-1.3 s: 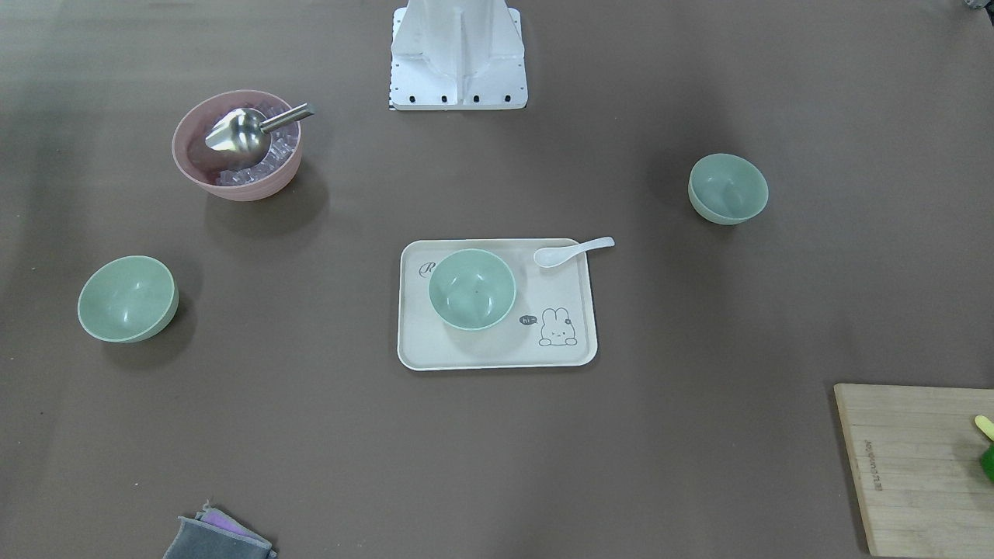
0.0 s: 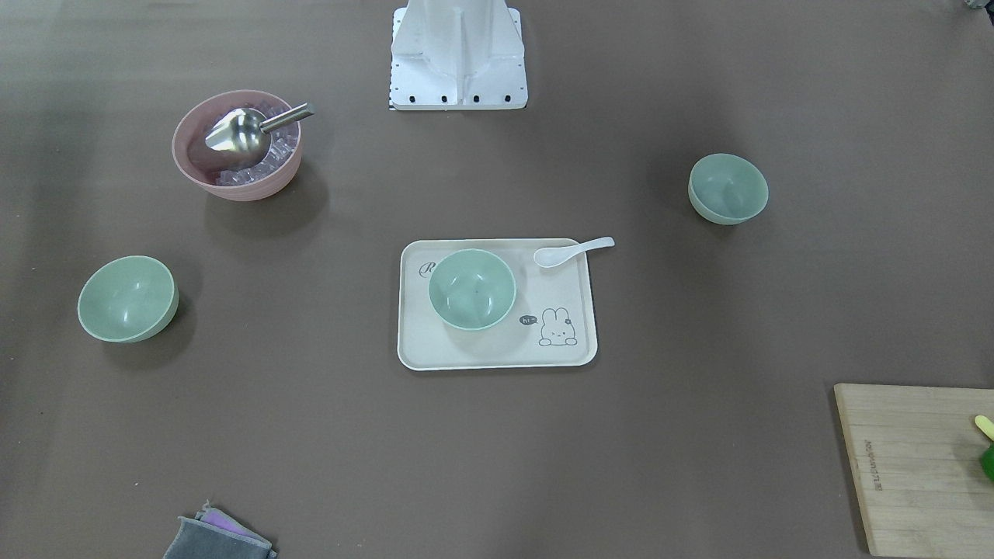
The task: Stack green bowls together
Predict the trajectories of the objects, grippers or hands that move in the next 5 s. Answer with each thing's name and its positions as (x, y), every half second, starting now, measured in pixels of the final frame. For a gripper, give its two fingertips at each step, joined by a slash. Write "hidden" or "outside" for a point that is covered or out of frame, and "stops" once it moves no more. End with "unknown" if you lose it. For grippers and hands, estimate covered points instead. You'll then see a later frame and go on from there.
green bowl: (728, 189) (728, 189) (728, 189) (728, 189) (728, 189) (727, 188) (722, 183) (718, 177) (672, 198) (606, 224) (539, 245)
robot's left gripper: outside outside (992, 202)/(939, 179) (894, 200)/(848, 183) (824, 201)/(780, 187) (790, 201)/(755, 189) (766, 198)/(752, 193) (753, 192)/(751, 191) (716, 210)/(714, 209) (633, 234)/(630, 233) (555, 249)/(552, 249)
robot's right gripper: outside outside (0, 210)/outside (37, 225)/outside stops

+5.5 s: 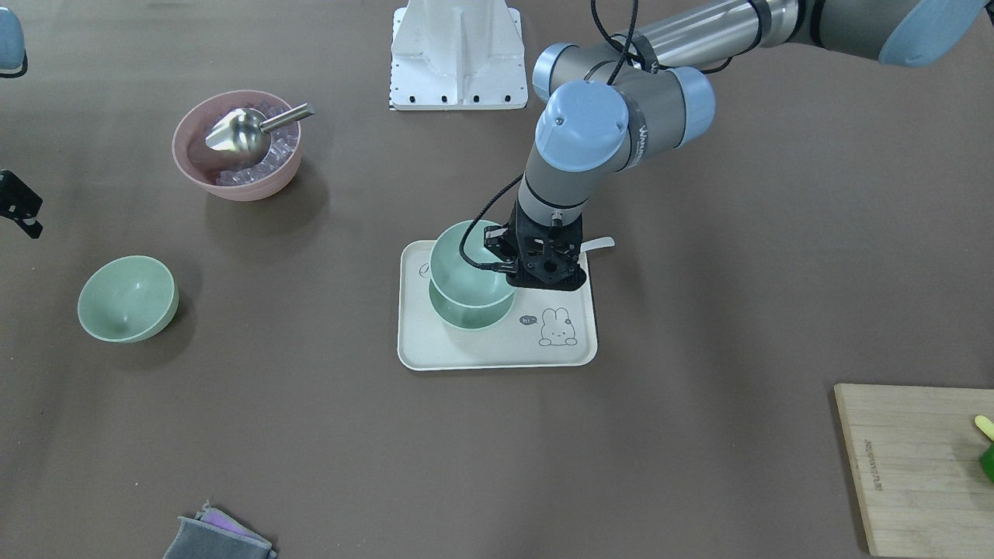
green bowl: (474, 266) (471, 272) (468, 279) (467, 282) stops
robot's left gripper: (522, 267)/(519, 267) (515, 277)/(513, 277) (512, 282)/(510, 282) (514, 287)/(512, 287) (513, 291)/(511, 291) (510, 287)/(508, 287) (508, 285)/(505, 285) (518, 286)/(485, 281) (556, 290)/(499, 279) (716, 307)/(651, 287) (960, 309)/(888, 280)
robot's right gripper: (39, 218)/outside (40, 218)/outside (40, 219)/outside (41, 219)/outside (41, 219)/outside (41, 220)/outside (41, 220)/outside (42, 220)/outside (44, 221)/outside (51, 227)/outside (70, 243)/(4, 244)

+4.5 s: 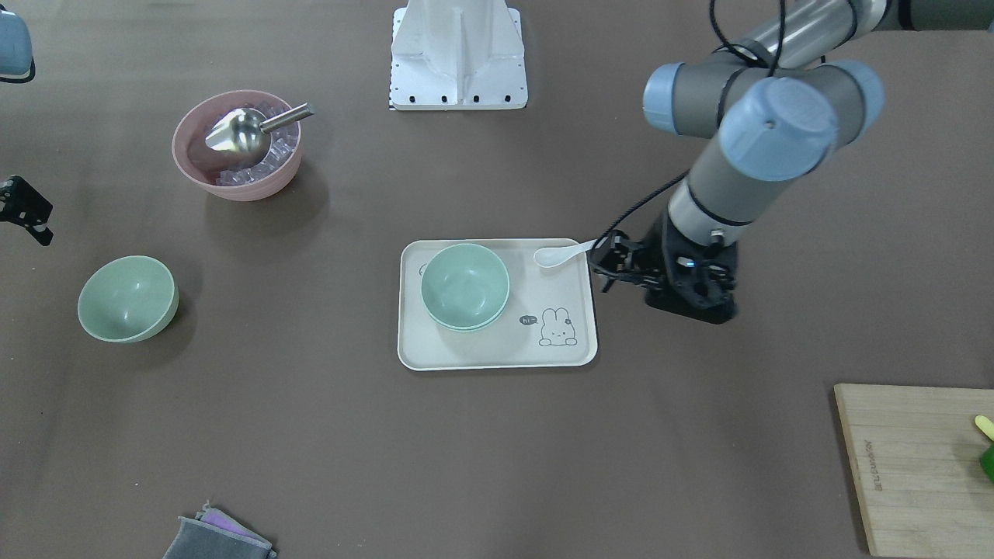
green bowl: (127, 300) (127, 300) (127, 300) (127, 300) (138, 300) (150, 300) (240, 292) (336, 284) (432, 276) (457, 277) (466, 281)
robot's left gripper: (721, 308)/(656, 287) (964, 308)/(891, 279) outside/(932, 256) outside/(933, 251) outside/(933, 251) outside/(933, 251) outside/(933, 251) outside/(933, 249) outside/(932, 235) stops
robot's right gripper: (51, 227)/outside (71, 243)/(4, 244) (97, 265)/(40, 260) (100, 276)/(67, 271) (94, 279)/(90, 278) (124, 288)/(121, 288) (232, 295)/(229, 294) (345, 267)/(343, 267) (402, 260)/(399, 259) (425, 267)/(422, 266) (426, 266)/(424, 265)

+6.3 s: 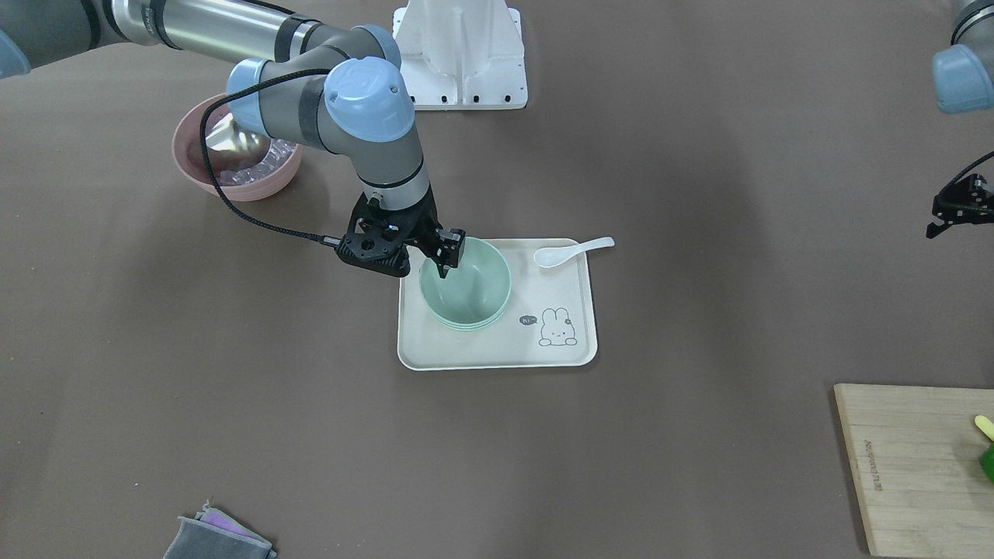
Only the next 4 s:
robot's left gripper: outside/(932, 234) outside/(936, 235) outside/(982, 209) outside outside stops
robot's right gripper: (440, 270)/(406, 260) (427, 275)/(371, 262) (308, 299)/(243, 294) (148, 289)/(71, 293) outside outside outside stops

